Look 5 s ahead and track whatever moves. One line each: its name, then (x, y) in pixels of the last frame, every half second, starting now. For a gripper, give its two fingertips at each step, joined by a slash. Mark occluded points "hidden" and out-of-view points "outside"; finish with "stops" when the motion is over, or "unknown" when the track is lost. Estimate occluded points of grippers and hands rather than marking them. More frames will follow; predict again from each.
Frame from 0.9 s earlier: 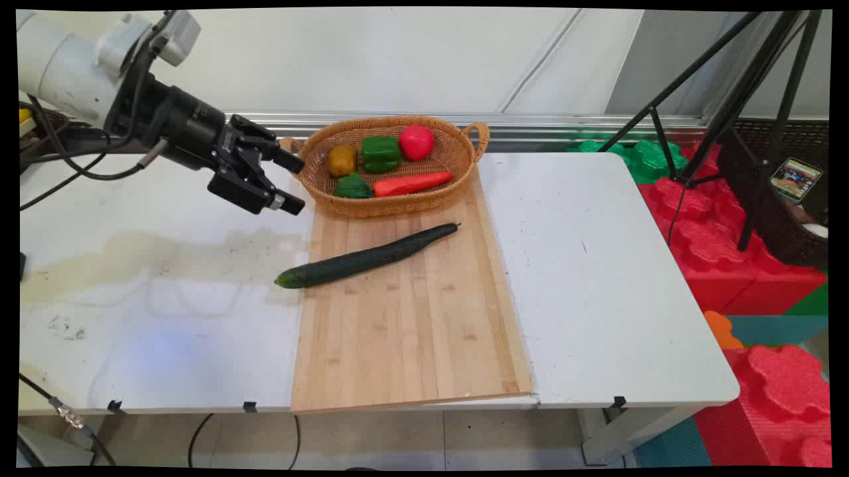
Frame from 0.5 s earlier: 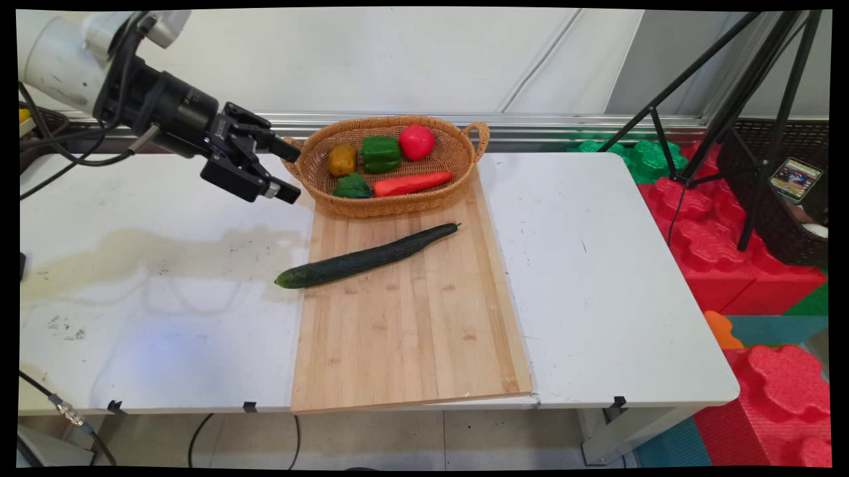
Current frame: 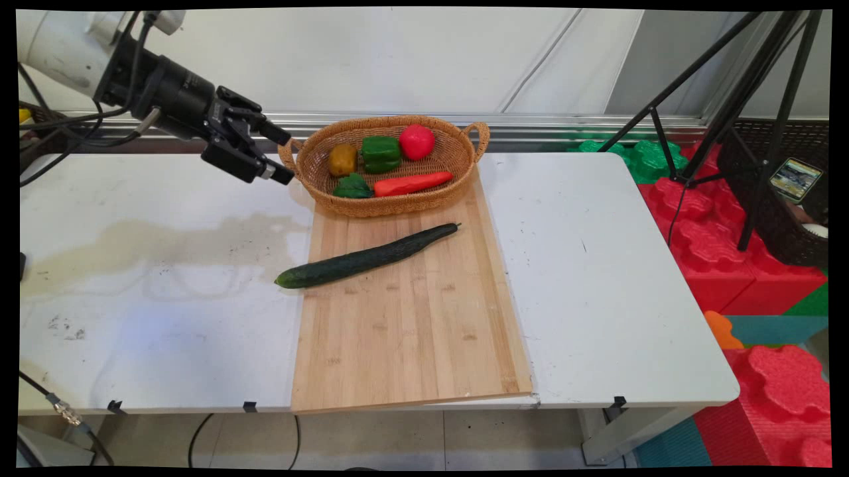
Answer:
black robot gripper: (291, 178)/(288, 139) (300, 167)/(291, 130) (317, 163)/(303, 130) (333, 162)/(316, 132) (347, 167)/(331, 139) (352, 172)/(337, 145) (355, 174)/(339, 148) stops

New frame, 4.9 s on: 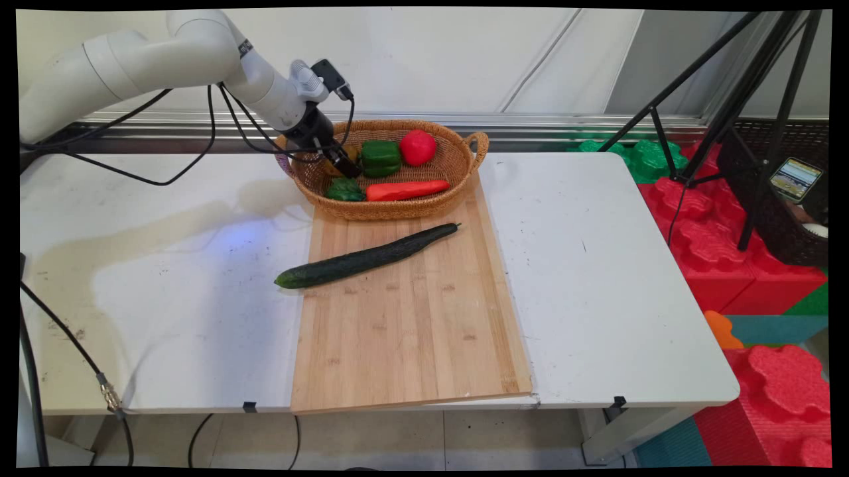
yellow-brown potato: (341, 163) (343, 162) (344, 158) (343, 144) (343, 130) (344, 131) (347, 136) (361, 176) (381, 227) (394, 260) (401, 276)
black robot gripper: (357, 175)/(342, 151) (356, 174)/(343, 152) (356, 169)/(344, 148) (355, 154)/(343, 133) (353, 138)/(343, 117) (354, 139)/(345, 116) (356, 145)/(349, 119) (366, 187)/(364, 154) (385, 239)/(385, 206) (398, 273)/(400, 243) (405, 289)/(408, 259)

